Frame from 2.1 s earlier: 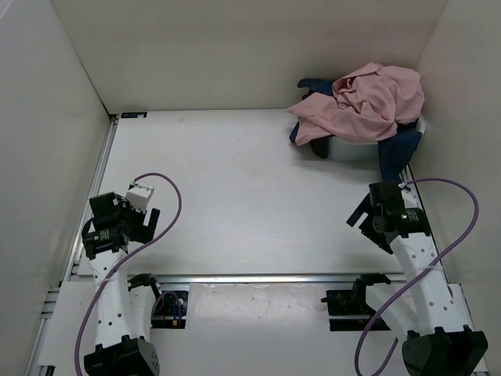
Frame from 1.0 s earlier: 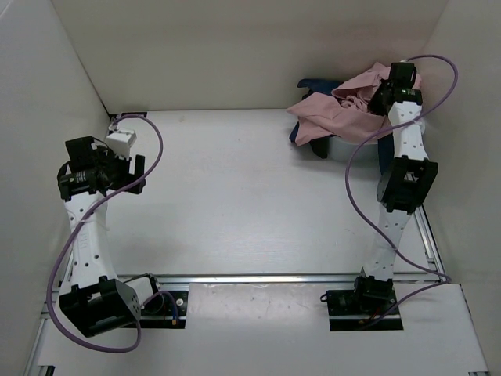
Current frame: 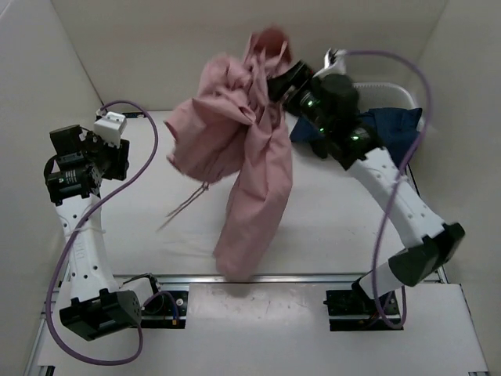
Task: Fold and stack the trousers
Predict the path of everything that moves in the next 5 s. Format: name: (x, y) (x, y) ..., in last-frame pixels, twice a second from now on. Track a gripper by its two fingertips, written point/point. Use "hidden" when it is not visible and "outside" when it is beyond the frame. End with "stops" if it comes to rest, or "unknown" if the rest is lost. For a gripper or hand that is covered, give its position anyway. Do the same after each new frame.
pink trousers: (240, 145) (233, 216) (233, 217) (241, 188) (238, 188) (238, 196) (238, 192) (226, 171) (217, 171) (212, 170) (202, 168)
robot's left gripper: (112, 159)/(128, 163) (143, 186)/(159, 196) (177, 211)/(190, 220) (187, 228)/(187, 228) (197, 235)/(198, 238) (218, 204)/(222, 227) (243, 211)/(243, 211) (163, 149)/(163, 149) (142, 163)/(142, 163) (135, 163)/(135, 163) (100, 163)/(100, 163)
robot's right gripper: (262, 83)/(277, 94) (273, 149)/(295, 158) (254, 217)/(274, 218) (264, 152)/(264, 152) (225, 111)/(245, 113) (289, 169)/(313, 175) (295, 190)/(320, 198) (238, 208)/(261, 196) (192, 251)/(204, 226) (201, 258)/(214, 235) (230, 229)/(230, 229)

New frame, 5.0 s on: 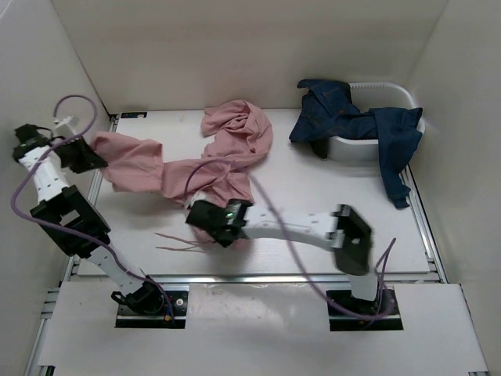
pink trousers: (202, 168) (206, 199) (218, 198) (245, 193) (263, 182) (272, 186) (273, 186) (263, 176) (237, 152) (233, 181) (243, 201)
robot's left gripper: (106, 163)/(106, 163) (61, 191)/(61, 191) (81, 182)/(81, 182) (171, 125)/(171, 125) (175, 116)/(175, 116) (191, 124)/(210, 131) (175, 158)/(194, 161) (193, 169)/(193, 169) (132, 152)/(132, 152) (126, 187)/(132, 189) (95, 237)/(118, 237)
robot's right gripper: (227, 234)/(227, 234) (301, 203)/(301, 203) (320, 192)/(320, 192) (342, 181)/(342, 181) (341, 153)/(341, 153) (379, 179)/(404, 196) (335, 191)/(354, 210) (345, 206)/(345, 206) (365, 150)/(365, 150) (358, 186)/(358, 186) (377, 211)/(377, 211)

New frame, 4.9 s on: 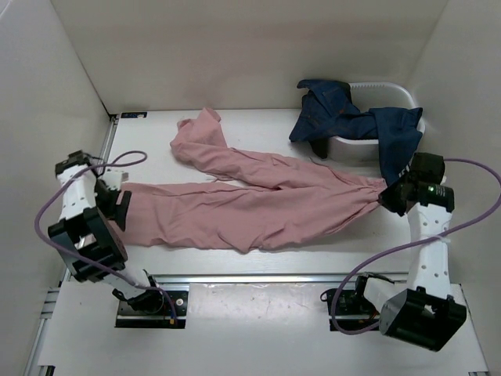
pink trousers: (243, 200) (245, 204) (250, 210) (251, 210) (251, 211) (246, 221) (246, 222) (246, 224) (243, 228) (239, 230) (239, 230)
robot's left gripper: (103, 227)/(125, 229) (100, 245)/(103, 245) (83, 260)/(94, 261) (82, 231)/(107, 229) (108, 243)/(108, 243) (74, 250)/(95, 250) (147, 153)/(166, 158) (194, 150)/(205, 155) (174, 200)/(182, 206) (156, 138)/(176, 146) (159, 159)/(176, 163)
robot's right gripper: (381, 201)/(381, 201) (376, 222)/(376, 222) (388, 239)/(394, 263) (389, 218)/(404, 244) (357, 246)/(367, 268) (372, 248)/(379, 271) (380, 197)/(396, 218) (365, 199)/(382, 216) (367, 211)/(368, 212) (359, 189)/(371, 197) (353, 189)/(370, 199)

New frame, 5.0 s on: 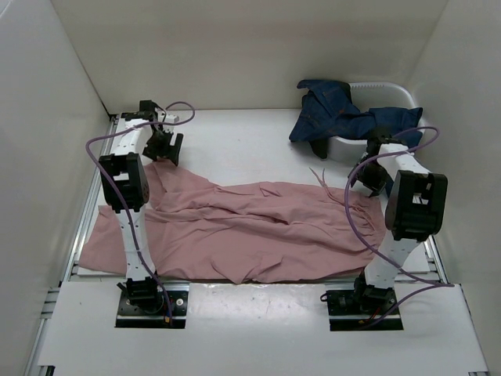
pink trousers: (239, 230) (237, 229) (239, 220) (240, 222) (240, 222) (240, 222) (237, 214) (229, 231) (226, 235) (230, 239) (227, 243)
robot's left gripper: (158, 160)/(178, 164) (160, 163)/(160, 163) (96, 130)/(96, 130) (110, 166)/(125, 167) (131, 179)/(151, 177) (138, 174)/(148, 173) (114, 148)/(114, 148) (91, 210)/(91, 210) (78, 218)/(78, 218) (88, 276)/(88, 276) (66, 283)/(90, 281)
robot's right gripper: (354, 187)/(370, 196) (358, 198)/(360, 199) (373, 182)/(373, 182) (372, 190)/(372, 190) (366, 194)/(366, 194) (367, 194)/(367, 194) (380, 169)/(380, 169) (380, 205)/(380, 205) (383, 215)/(383, 215) (383, 247)/(383, 247) (377, 237)/(390, 260)

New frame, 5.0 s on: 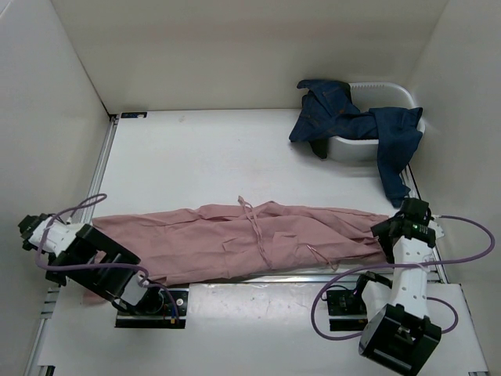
pink trousers: (227, 243) (227, 243) (227, 243) (226, 241) (225, 239) (225, 239) (224, 237) (246, 214) (234, 211) (225, 211) (224, 211)
robot's left gripper: (66, 283)/(90, 281) (83, 239)/(104, 238) (107, 238)/(107, 238) (84, 210)/(84, 210) (92, 218)/(92, 218) (81, 220)/(100, 218) (97, 253)/(116, 251) (122, 208)/(139, 209) (133, 206)/(150, 207) (138, 205)/(155, 207) (137, 201)/(155, 203)
robot's right gripper: (378, 237)/(390, 260) (376, 223)/(390, 243) (371, 221)/(386, 240) (370, 221)/(385, 241) (367, 221)/(385, 243) (354, 239)/(368, 263) (360, 241)/(361, 243) (392, 204)/(392, 204) (307, 172)/(307, 172) (254, 203)/(254, 203) (217, 212)/(238, 209)

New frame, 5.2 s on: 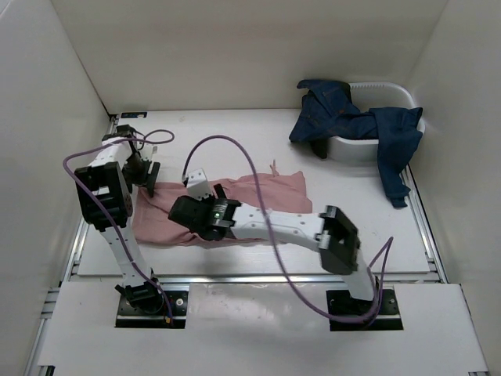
pink trousers: (223, 211) (223, 211) (223, 211) (223, 211) (226, 214) (231, 219) (234, 219) (237, 218) (257, 210) (275, 198) (261, 191)
robot's left gripper: (133, 193)/(152, 195) (115, 153)/(138, 158) (203, 184)/(218, 194) (213, 203)/(214, 204) (207, 214)/(208, 214) (198, 228)/(203, 233) (200, 202)/(207, 210) (204, 205)/(213, 211) (189, 185)/(202, 192) (204, 202)/(214, 205) (214, 207)/(214, 207)
robot's right gripper: (199, 215)/(222, 206) (281, 175)/(281, 175) (298, 200)/(301, 200) (298, 202)/(301, 202) (300, 212)/(302, 213) (298, 218)/(307, 219) (305, 198)/(329, 204) (299, 213)/(300, 214) (342, 180)/(342, 180) (289, 167)/(289, 167) (265, 148)/(265, 148)

